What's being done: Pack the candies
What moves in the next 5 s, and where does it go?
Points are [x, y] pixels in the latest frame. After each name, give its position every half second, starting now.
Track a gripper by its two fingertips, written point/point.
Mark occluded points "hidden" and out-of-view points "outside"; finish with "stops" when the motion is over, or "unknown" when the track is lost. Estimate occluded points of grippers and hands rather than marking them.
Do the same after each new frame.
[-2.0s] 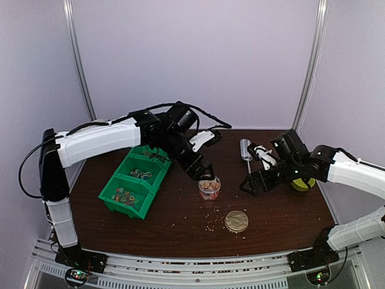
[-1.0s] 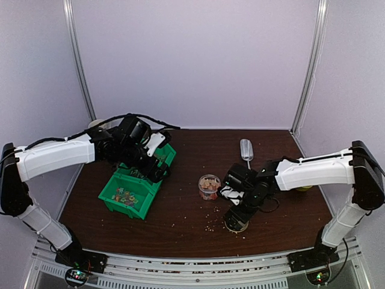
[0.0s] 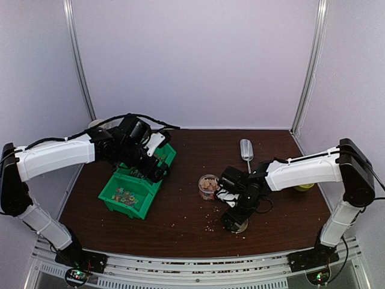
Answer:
round gold lid: [236, 222] [236, 222] [236, 222] [233, 200] [221, 175] [227, 170] [230, 170] [233, 170] [236, 175] [241, 184] [233, 188]
clear jar of candies: [209, 187] [209, 187] [209, 187] [209, 187] [209, 187] [209, 187] [209, 187] [210, 188] [212, 190] [220, 199] [220, 199]
robot's left gripper: [151, 160]/[169, 174] [151, 160]/[169, 174] [151, 160]/[169, 174] [152, 158]/[170, 172] [159, 162]/[177, 174] [179, 170]/[194, 184] [191, 178]/[202, 195] [202, 182]/[211, 200] [207, 184]/[215, 200] [214, 192]/[221, 213] [212, 189]/[220, 210]
robot's right gripper: [227, 229]/[242, 213] [228, 230]/[242, 214] [228, 229]/[242, 214] [226, 205]/[240, 191] [213, 178]/[227, 166] [219, 173]/[234, 162] [223, 173]/[238, 162] [225, 174]/[240, 163] [228, 179]/[243, 168] [233, 188]/[248, 176] [223, 198]/[237, 185]

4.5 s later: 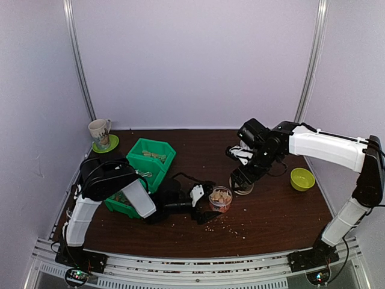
round gold lid: [241, 184] [233, 188] [224, 191] [221, 193] [222, 193] [221, 193] [218, 193] [219, 193] [220, 192] [218, 191] [221, 190]
robot's left gripper: [214, 192]/[220, 213] [212, 189]/[220, 210] [213, 189]/[220, 209] [212, 189]/[220, 208] [212, 189]/[219, 208] [212, 189]/[218, 207] [212, 189]/[218, 209] [207, 187]/[215, 207] [209, 188]/[216, 207] stops
robot's right gripper: [233, 188]/[248, 177] [222, 198]/[236, 185] [214, 198]/[228, 185] [213, 200]/[227, 187] [214, 200]/[228, 186] [213, 199]/[227, 185] [212, 200]/[224, 185] [213, 200]/[225, 185] [213, 198]/[226, 183] [212, 198]/[225, 184] [215, 196]/[229, 182]

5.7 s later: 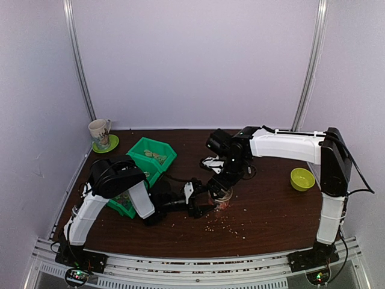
robot's right gripper: [213, 197]/[227, 184] [212, 199]/[224, 184] [212, 199]/[224, 185] [209, 197]/[226, 184] [209, 199]/[227, 185] [217, 200]/[234, 185] [226, 174]/[245, 162] [210, 180]/[227, 171] [209, 185]/[222, 177] [210, 187]/[221, 181] [214, 187]/[223, 182]

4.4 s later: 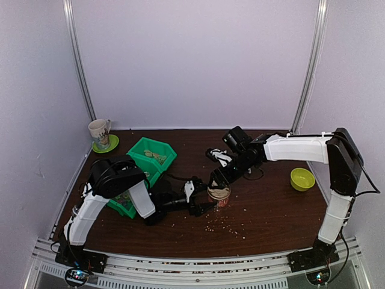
robot's left gripper: [210, 187]/[216, 204] [210, 187]/[216, 204] [210, 187]/[216, 204] [210, 187]/[216, 204] [210, 187]/[216, 204] [210, 187]/[216, 204] [211, 187]/[216, 204] [211, 187]/[217, 204] [217, 185]/[223, 206] [221, 188]/[224, 207] [221, 189]/[224, 206]
robot's right gripper: [210, 187]/[221, 180] [214, 187]/[223, 182] [216, 188]/[227, 181] [213, 183]/[225, 176] [213, 184]/[223, 178] [214, 184]/[222, 179] [218, 185]/[225, 181] [222, 188]/[231, 183] [221, 184]/[231, 179] [221, 181]/[231, 175] [219, 184]/[227, 179]

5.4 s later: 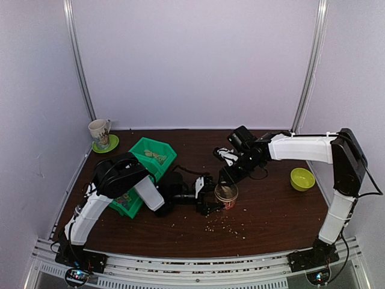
robot's right gripper: [219, 184]/[227, 180] [222, 184]/[227, 181] [226, 184]/[229, 182] [230, 187]/[234, 185] [235, 190]/[236, 189] [236, 202]/[239, 201] [229, 180]/[232, 179] [218, 193]/[220, 192] [224, 178]/[231, 175] [226, 181]/[231, 179] [224, 182]/[230, 180]

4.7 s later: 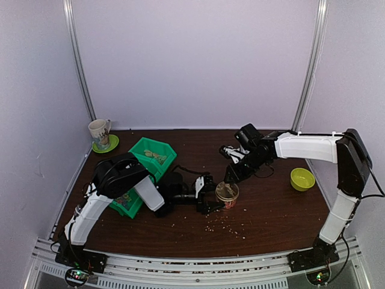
robot's left gripper: [221, 188]/[224, 205] [221, 188]/[224, 205] [225, 187]/[227, 207] [228, 189]/[228, 206] [228, 189]/[229, 206] [228, 189]/[229, 205] [227, 185]/[228, 205] [231, 187]/[228, 206] stops
robot's right gripper: [225, 181]/[229, 180] [224, 181]/[230, 178] [231, 182]/[238, 180] [231, 183]/[236, 182] [235, 185]/[240, 184] [239, 189]/[242, 188] [234, 182]/[251, 171] [233, 196]/[242, 178] [230, 195]/[238, 176] [228, 195]/[237, 177] [227, 197]/[236, 178]

